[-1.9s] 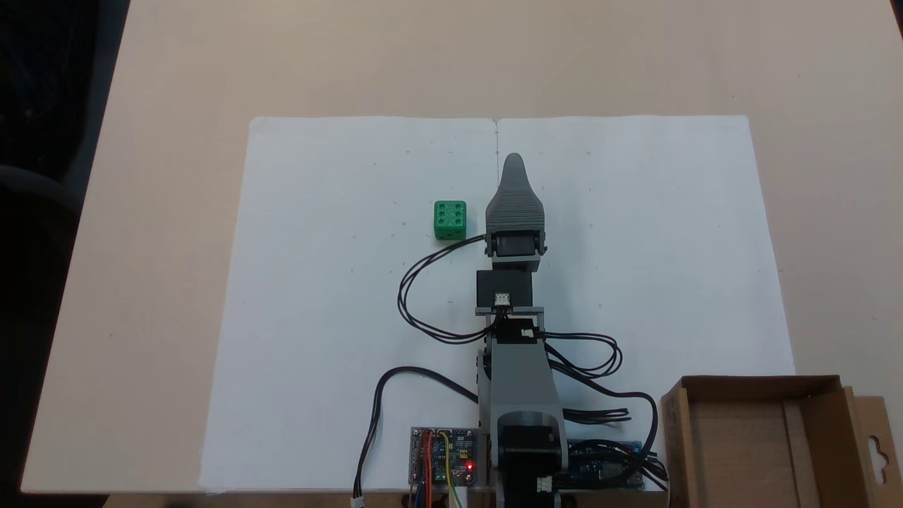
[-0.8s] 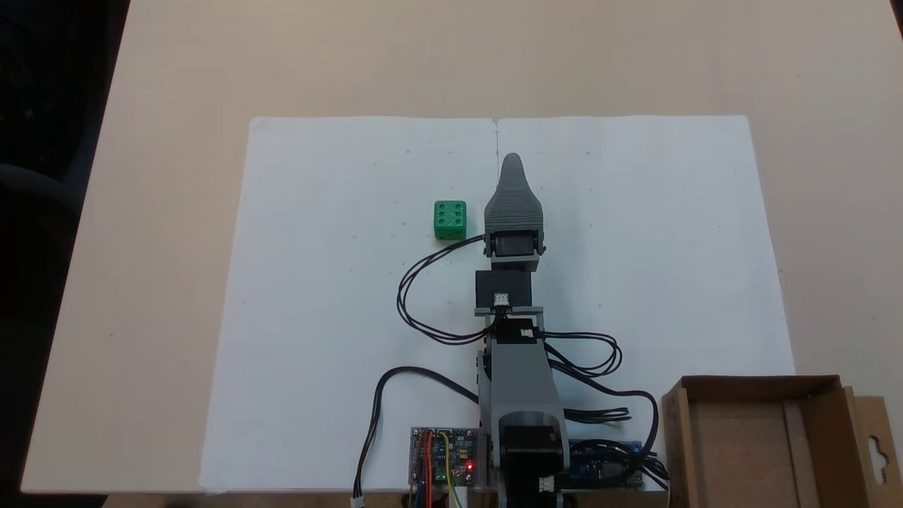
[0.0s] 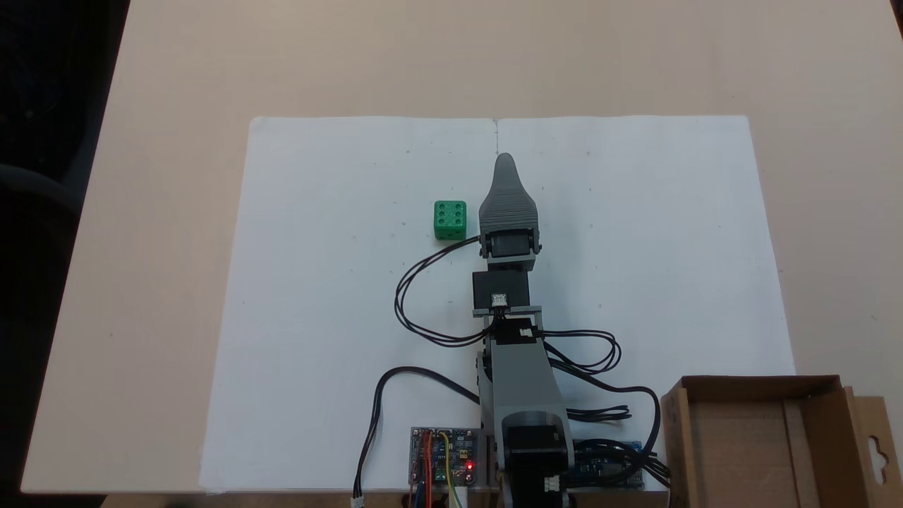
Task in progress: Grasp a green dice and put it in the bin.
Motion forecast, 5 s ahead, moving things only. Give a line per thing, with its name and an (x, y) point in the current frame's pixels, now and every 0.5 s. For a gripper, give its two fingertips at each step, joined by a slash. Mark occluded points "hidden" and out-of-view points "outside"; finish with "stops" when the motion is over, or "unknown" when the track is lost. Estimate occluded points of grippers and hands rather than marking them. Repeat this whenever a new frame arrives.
gripper: (507, 161)/(503, 176) (498, 125)/(497, 160) (467, 118)/(464, 166) (464, 201)/(458, 243) (458, 190)/(449, 231) (456, 184)/(446, 224) (457, 189)/(447, 227) (458, 193)/(447, 231) stops

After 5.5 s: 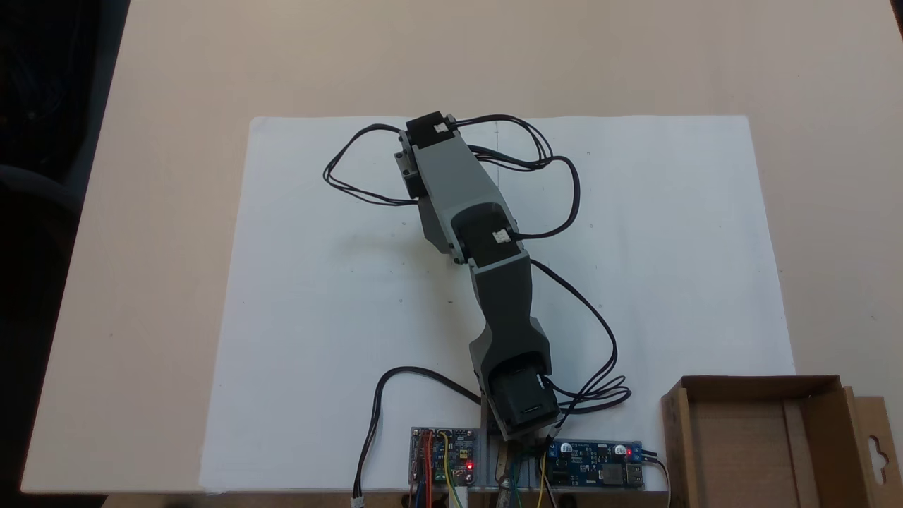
gripper: (452, 198)/(446, 236) (453, 198)/(447, 234) (452, 207)/(447, 236) (464, 206)/(460, 225) (565, 131)/(550, 150) (757, 189)/(728, 201) (840, 332)/(806, 334) (829, 421)/(796, 419) (842, 452)/(787, 450) (885, 423)/(819, 424) outside/(856, 202)

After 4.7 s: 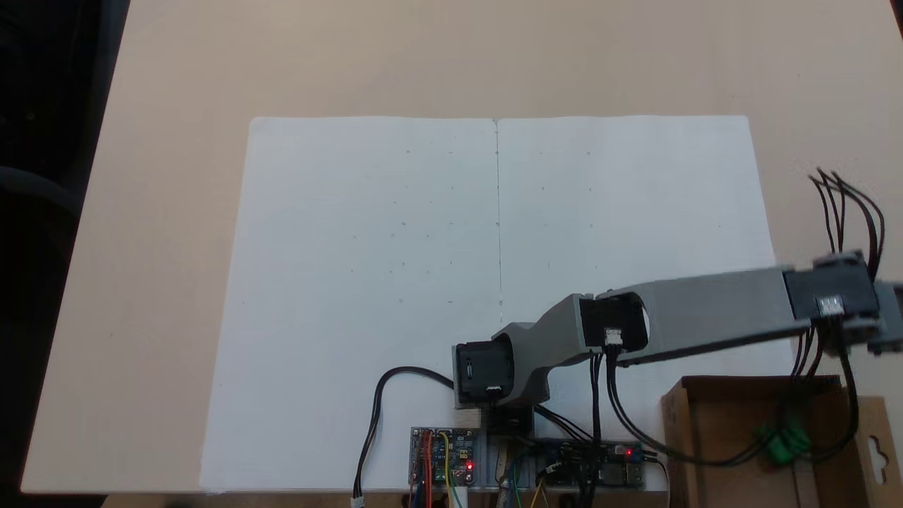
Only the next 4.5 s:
gripper: outside/(882, 342) (856, 87)/(802, 128) outside/(634, 34) (547, 16)/(530, 69) (521, 75)/(513, 123) (515, 149)/(509, 190) (519, 163)/(511, 193) (523, 160)/(514, 177) stops

